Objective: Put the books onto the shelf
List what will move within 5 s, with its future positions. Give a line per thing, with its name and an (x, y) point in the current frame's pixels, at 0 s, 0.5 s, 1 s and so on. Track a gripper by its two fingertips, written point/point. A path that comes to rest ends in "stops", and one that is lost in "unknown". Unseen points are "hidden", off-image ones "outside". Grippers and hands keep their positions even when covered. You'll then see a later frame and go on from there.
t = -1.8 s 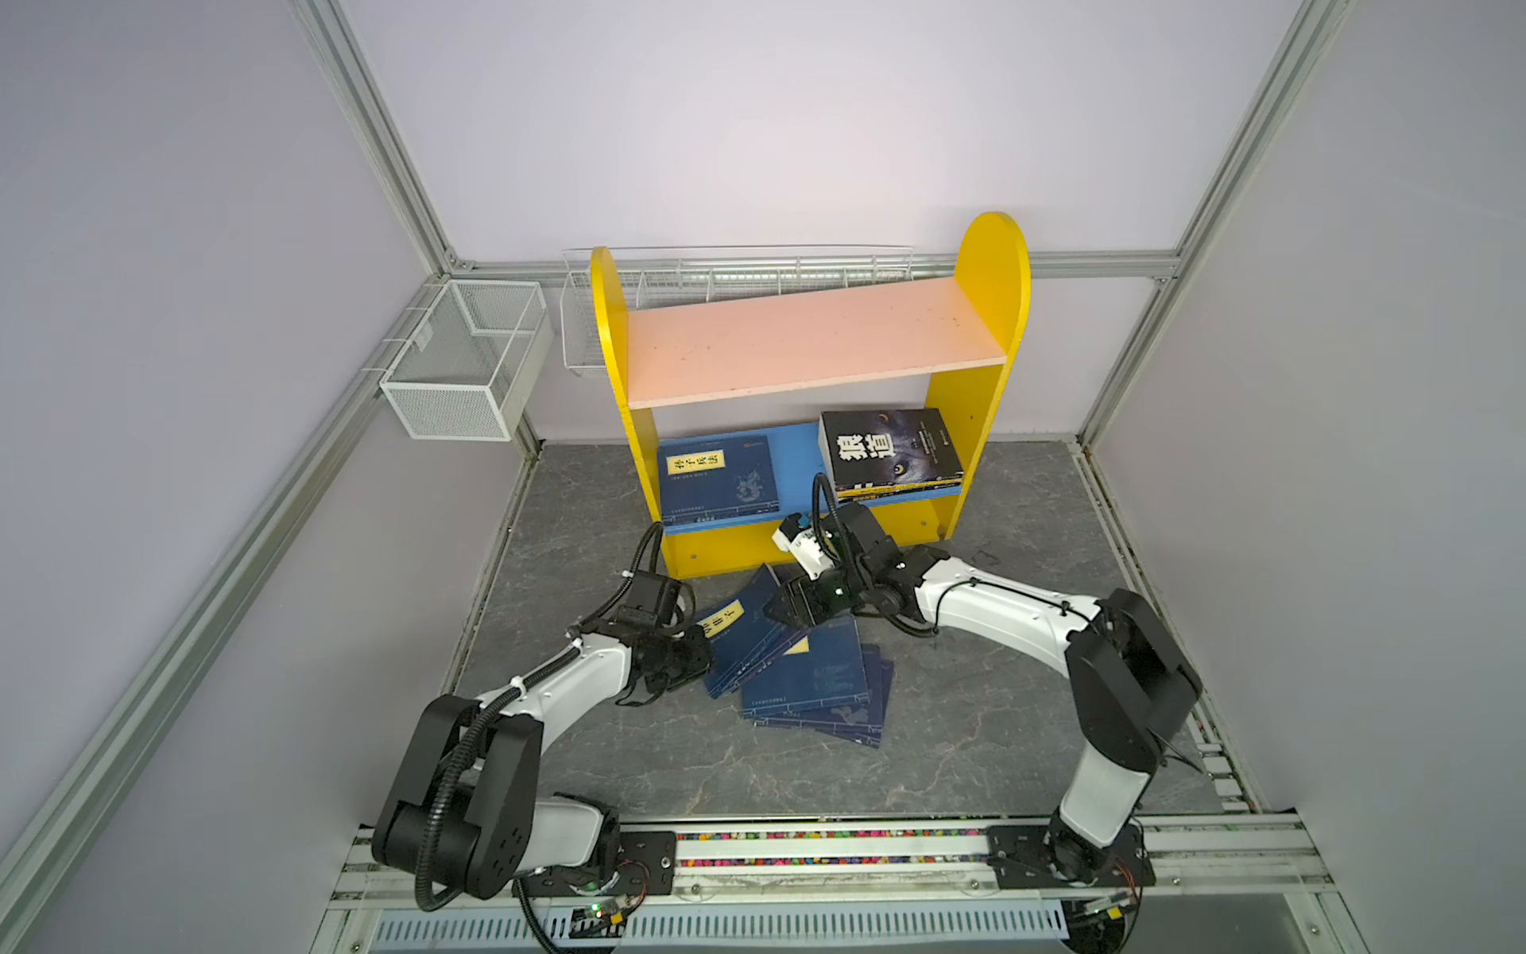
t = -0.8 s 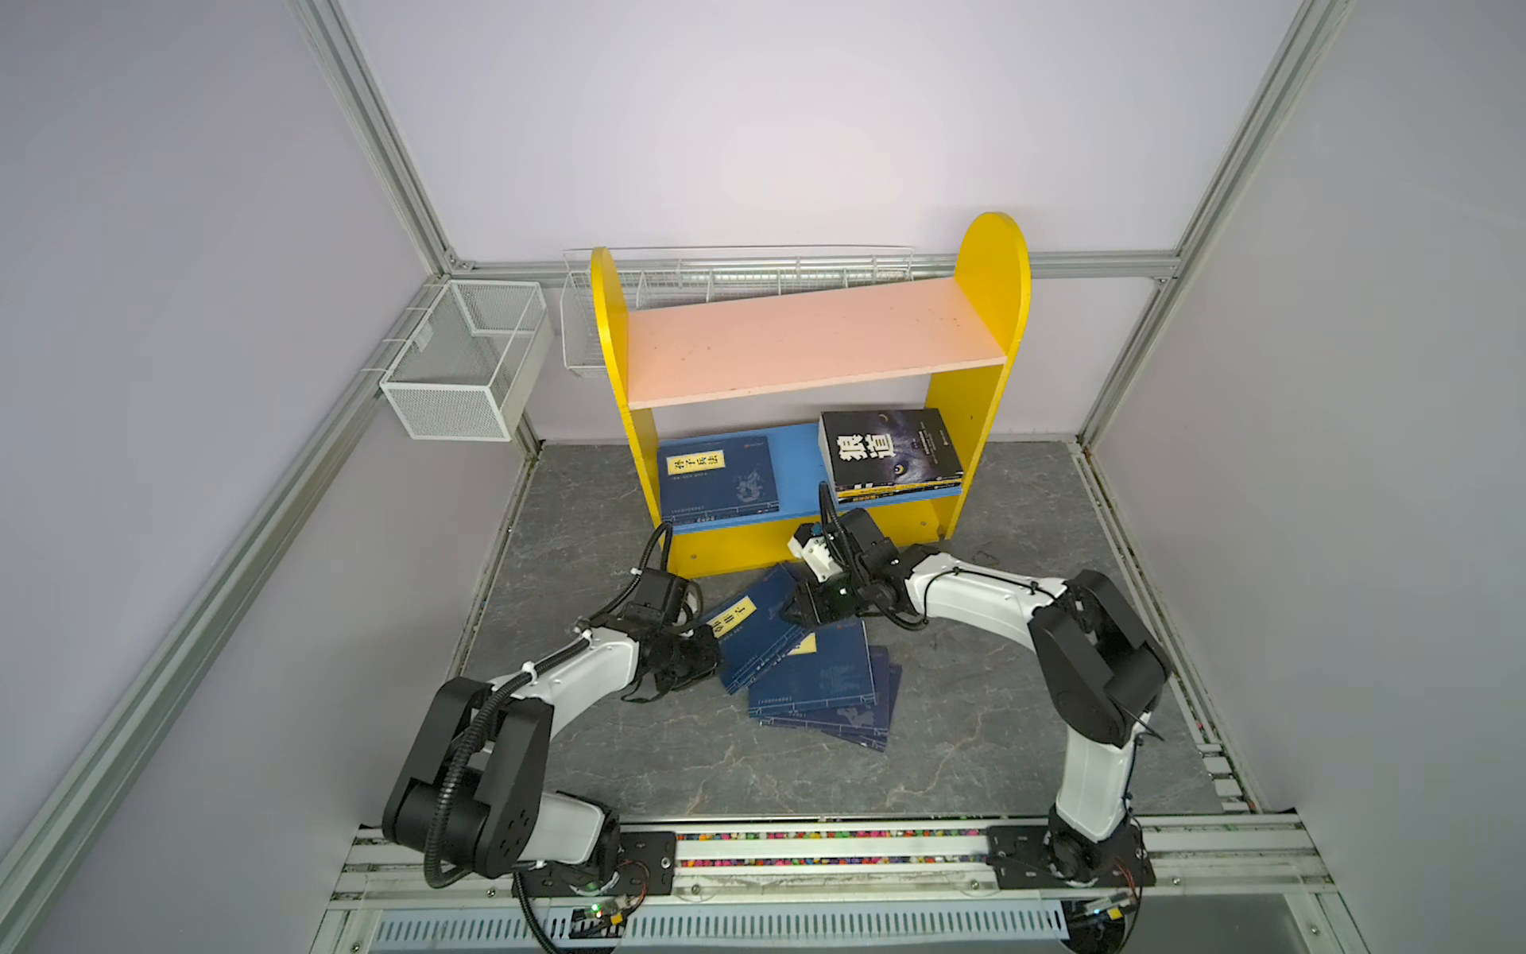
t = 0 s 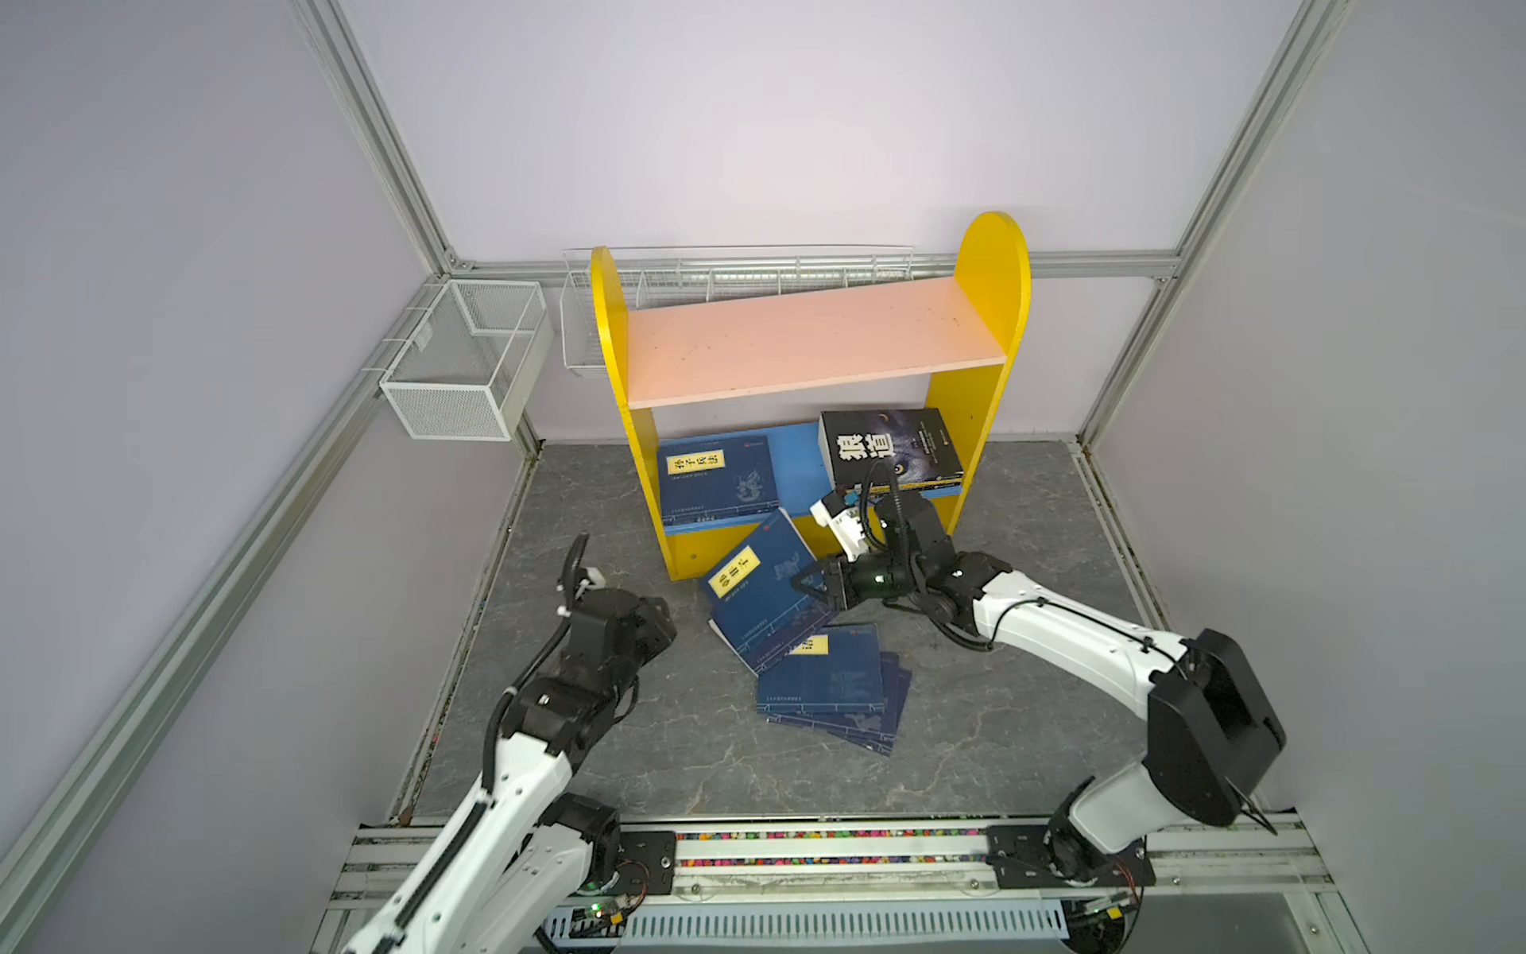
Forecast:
blue book with yellow label: (768, 589) (733, 473) (717, 458) (713, 462) (716, 471) stops
robot's left gripper: (635, 627)/(663, 605) (608, 665)/(634, 635) (607, 660)/(634, 630) (604, 659)/(632, 629) (604, 659)/(633, 629) (604, 659)/(632, 629) (605, 659)/(633, 630) (605, 659)/(633, 630) (605, 659)/(633, 630) (624, 649)/(655, 626) (684, 635)/(716, 625)
robot's right gripper: (792, 581)/(795, 580) (761, 477)/(764, 477) (741, 465)/(744, 467) (733, 467)/(737, 469) (716, 471)/(745, 478) (739, 490)/(782, 485) (746, 494)/(782, 486) (744, 487)/(777, 481) (740, 481)/(773, 475) (798, 501)/(838, 491) (828, 601)/(866, 594)

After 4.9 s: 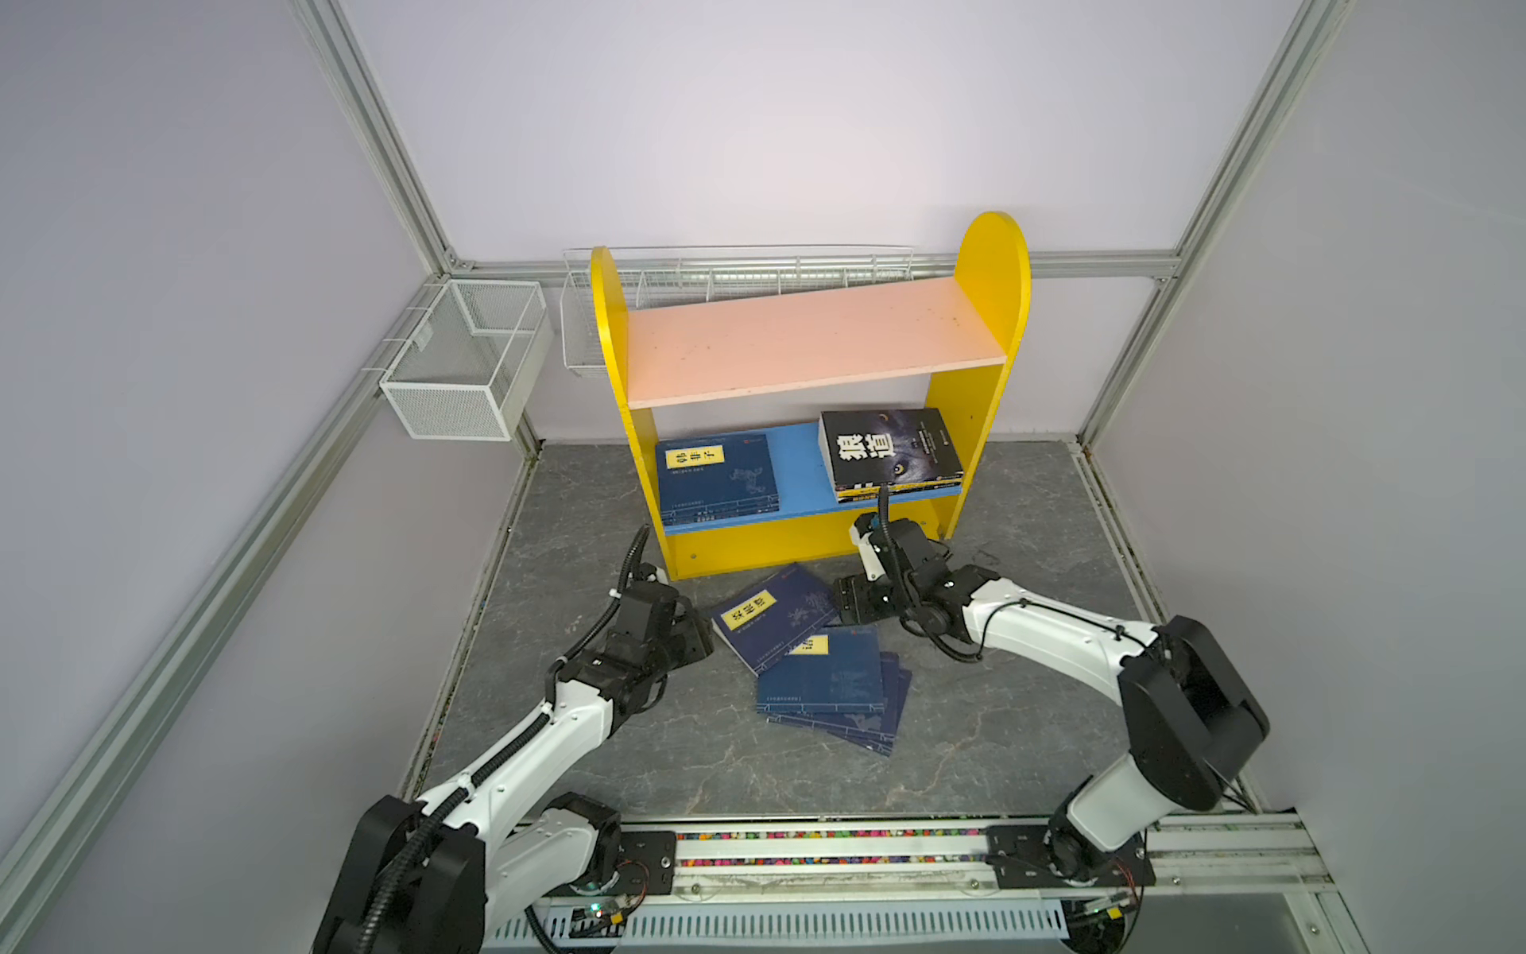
navy book with yellow label: (777, 615) (777, 615) (775, 615) (772, 613) (771, 603) (755, 536) (730, 463) (717, 453) stops
robot's left gripper: (677, 635)/(709, 623) (692, 636)/(723, 628) (699, 638)/(726, 632) (712, 637)/(735, 633) (692, 632)/(719, 626) (601, 650)/(630, 624) (608, 662)/(638, 636) stops
robot's right gripper: (830, 597)/(869, 588) (824, 604)/(853, 603) (818, 603)/(833, 603) (810, 591)/(818, 591) (805, 588)/(809, 588) (814, 532)/(816, 531) (783, 449)/(786, 450) (764, 450)/(767, 452) (761, 456)/(764, 458) stops

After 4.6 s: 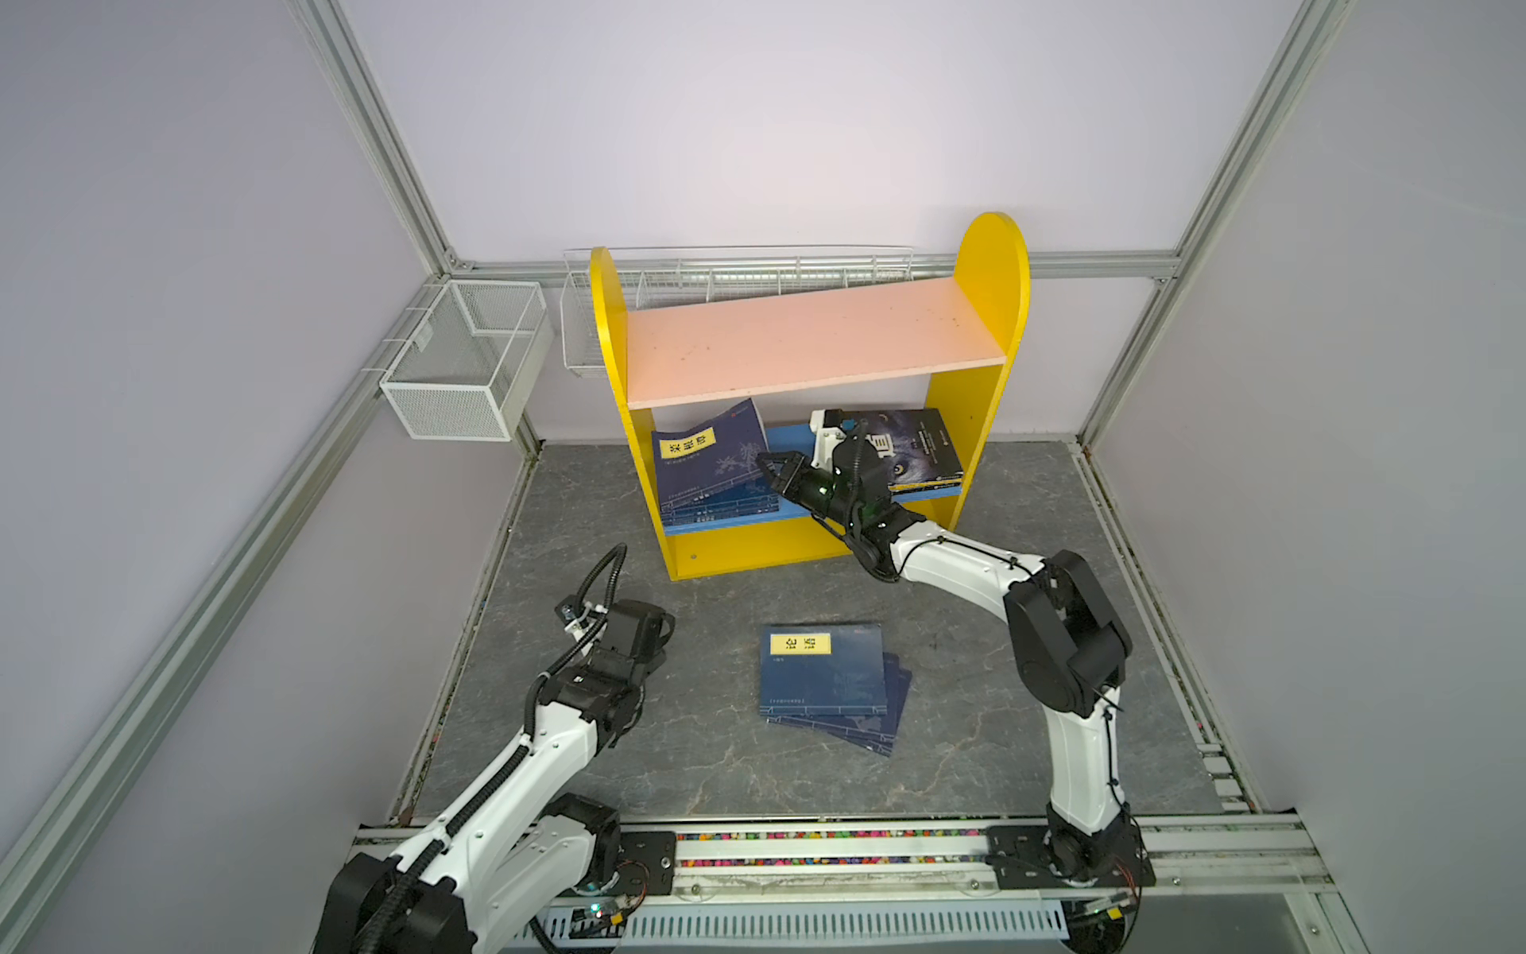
robot's left gripper: (608, 662)/(639, 636) (609, 662)/(639, 636) (611, 662)/(641, 637) (611, 662)/(642, 636) (612, 661)/(642, 636) (612, 661)/(642, 636) (612, 661)/(642, 635) (613, 661)/(644, 636) (613, 661)/(644, 636) (620, 656)/(652, 634) (715, 643)/(752, 644)
robot's right gripper: (757, 458)/(759, 460) (753, 462)/(759, 464) (752, 474)/(765, 477) (743, 485)/(779, 487) (750, 485)/(785, 482) (744, 460)/(774, 459) (739, 464)/(767, 463) (767, 466)/(794, 467) (751, 464)/(772, 465) (769, 473)/(799, 471) (838, 571)/(868, 565)

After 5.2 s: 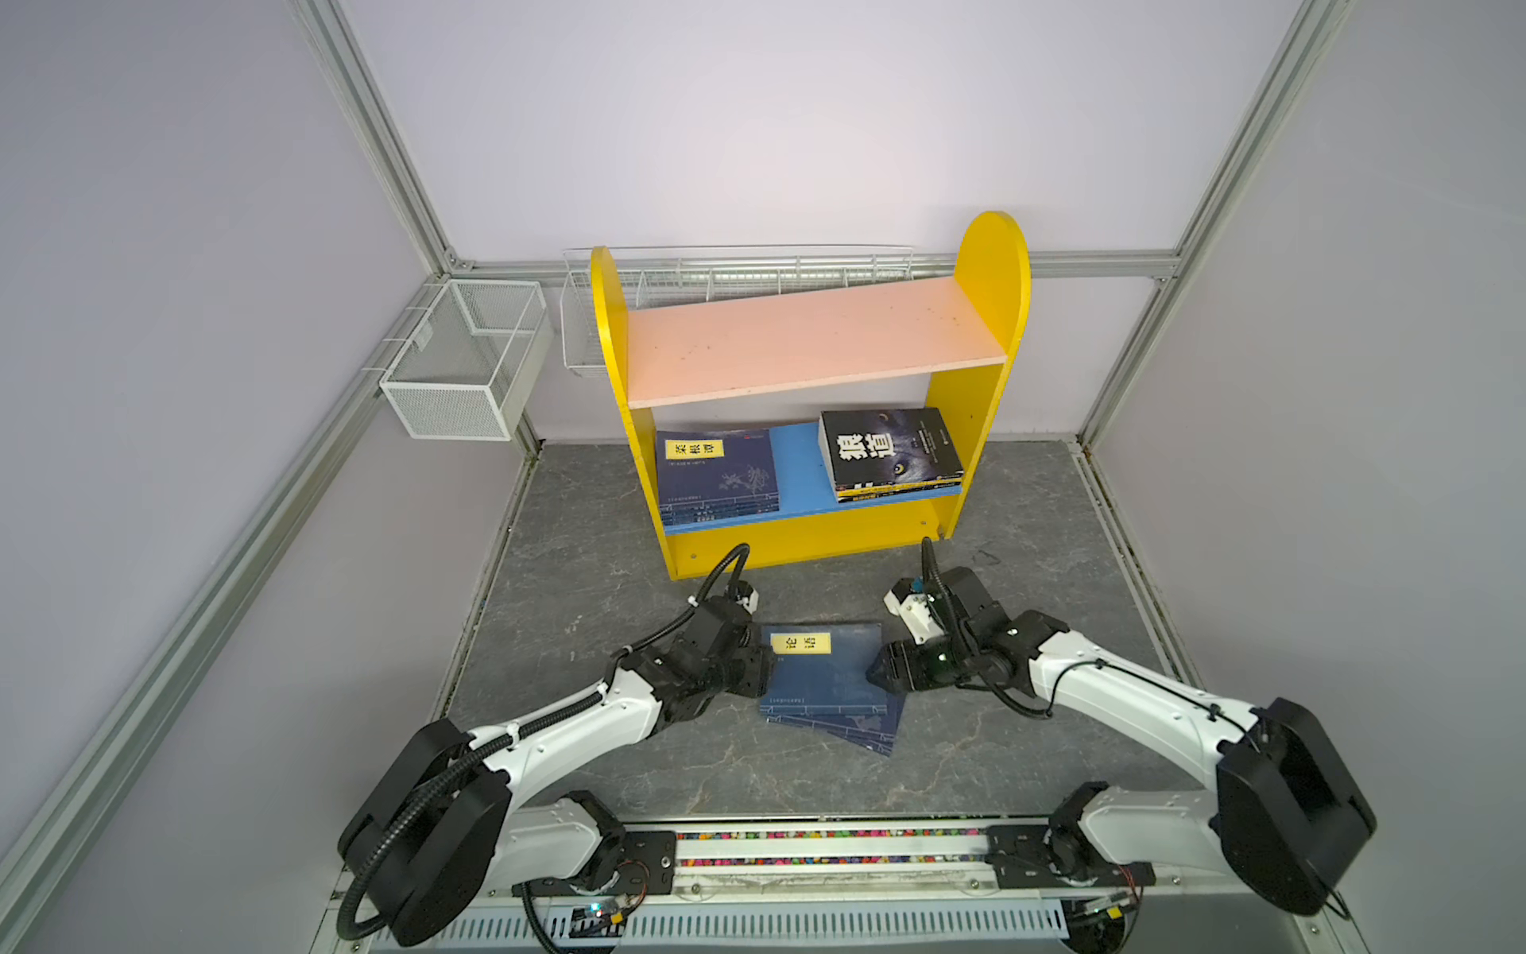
blue book with two-character label: (820, 668) (825, 669) (828, 666) (830, 633) (827, 584) (806, 551) (804, 553) (781, 538) (775, 534) stops
robot's left gripper: (739, 653)/(775, 661) (763, 662)/(785, 669) (771, 658)/(786, 663) (752, 648)/(781, 656) (719, 599)/(764, 591) (763, 597)/(783, 595) (772, 589)/(775, 589) (756, 578)/(759, 578) stops
robot's right gripper: (868, 678)/(898, 673) (864, 696)/(891, 692) (857, 681)/(879, 681) (861, 640)/(865, 639) (867, 581)/(869, 580) (852, 557)/(853, 557) (853, 560)/(865, 560) (854, 552)/(869, 555) (867, 536)/(883, 540) (836, 551)/(848, 552) (829, 527)/(829, 527)

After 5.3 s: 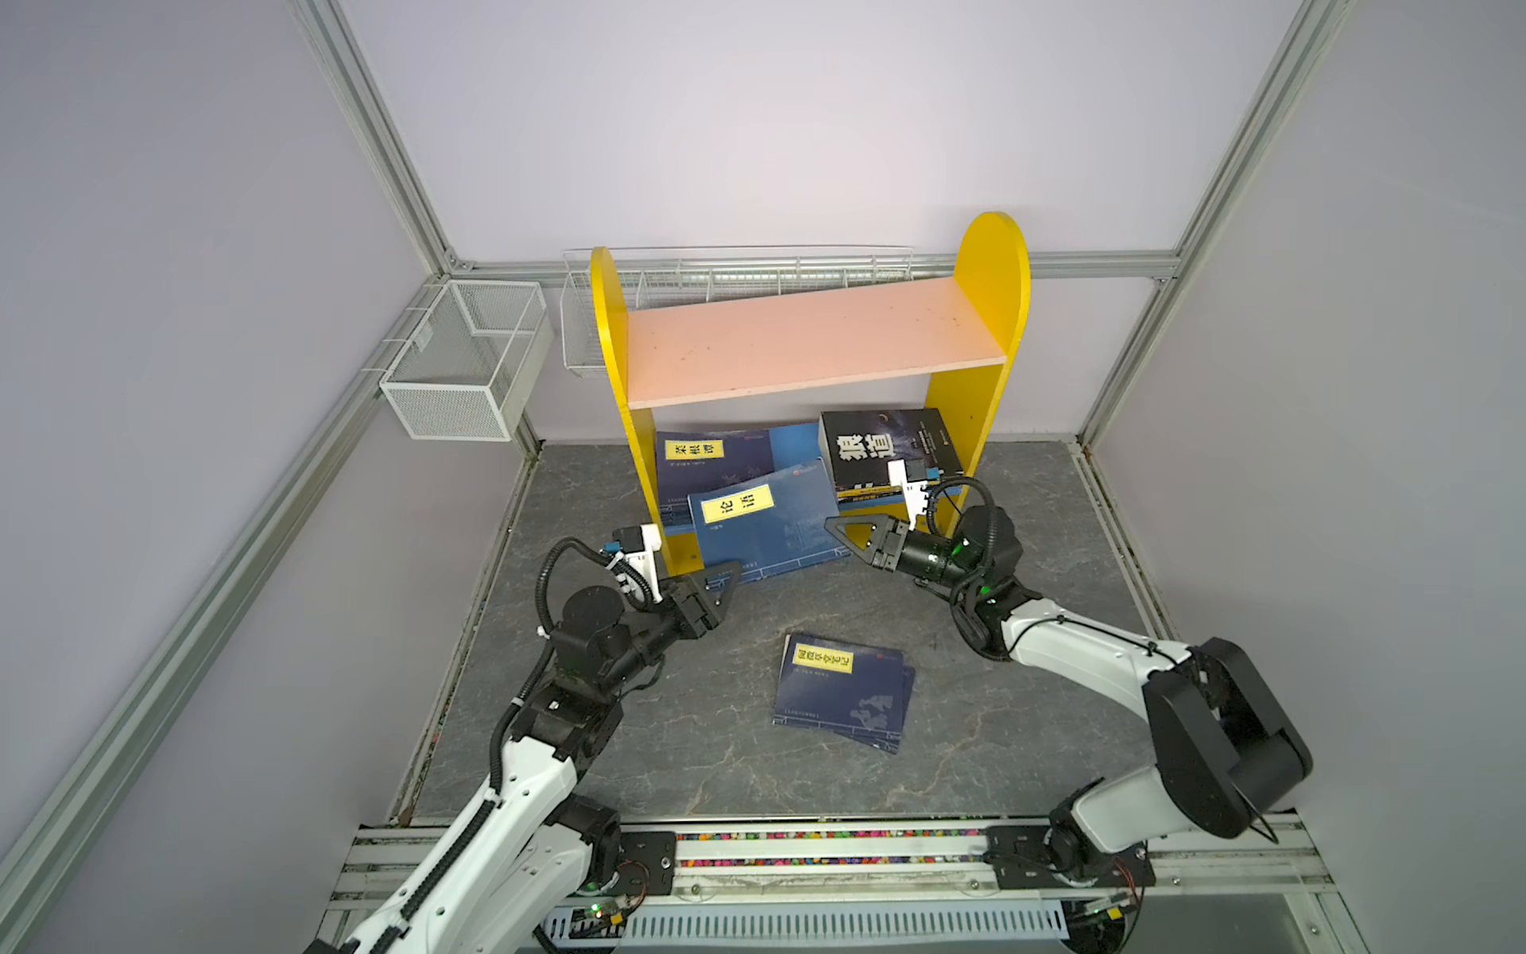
blue book with two-character label: (768, 522) (742, 479) (724, 453) (720, 454) (718, 457) stops
robot's left gripper: (710, 571)/(736, 565) (569, 647)/(605, 604) (579, 664)/(615, 620) (582, 665)/(618, 621) (583, 664)/(618, 620) (584, 665)/(620, 620) (586, 665)/(622, 621) (590, 660)/(628, 618) (673, 623)/(721, 610) (749, 653)/(791, 664) (762, 664)/(800, 677)
robot's right gripper: (826, 521)/(827, 522) (807, 450)/(809, 450) (772, 462)/(775, 463) (765, 452)/(768, 453) (757, 452)/(759, 454) (746, 455)/(758, 460) (746, 466)/(778, 469) (759, 482)/(792, 480) (845, 604)/(879, 595) (878, 694)/(910, 688) (871, 697)/(901, 693)

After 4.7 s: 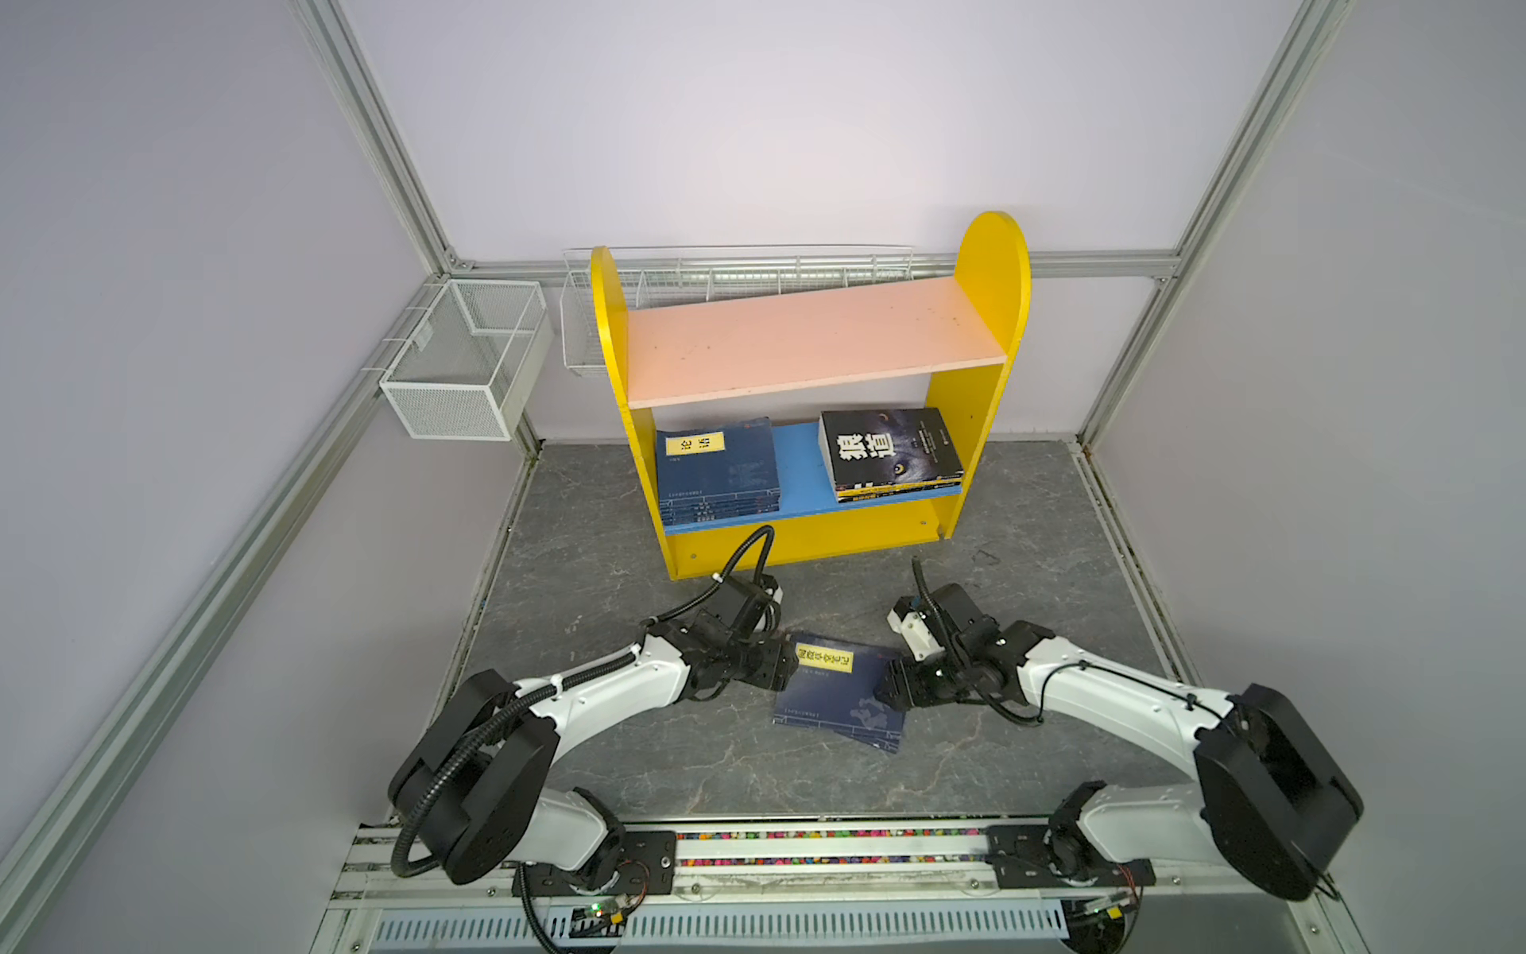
navy book with long title: (844, 684) (831, 680) (825, 665) (831, 623) (825, 565) (814, 549) (805, 560) (790, 553) (774, 541) (763, 529) (761, 527)
robot's left gripper: (756, 654)/(796, 666) (768, 665)/(801, 676) (766, 661)/(799, 673) (701, 597)/(748, 591) (732, 611)/(768, 600) (751, 590)/(777, 587) (768, 577)/(770, 577) (749, 563)/(752, 563) (738, 561)/(741, 561) (729, 554)/(732, 554) (680, 579)/(713, 561)
robot's right gripper: (876, 696)/(908, 691) (864, 694)/(891, 691) (857, 660)/(863, 659) (875, 609)/(877, 609) (873, 558)/(874, 559) (864, 546)/(865, 547) (863, 562)/(865, 563) (857, 560)/(867, 563) (833, 563)/(843, 566) (823, 546)/(823, 547) (820, 543)/(821, 545)

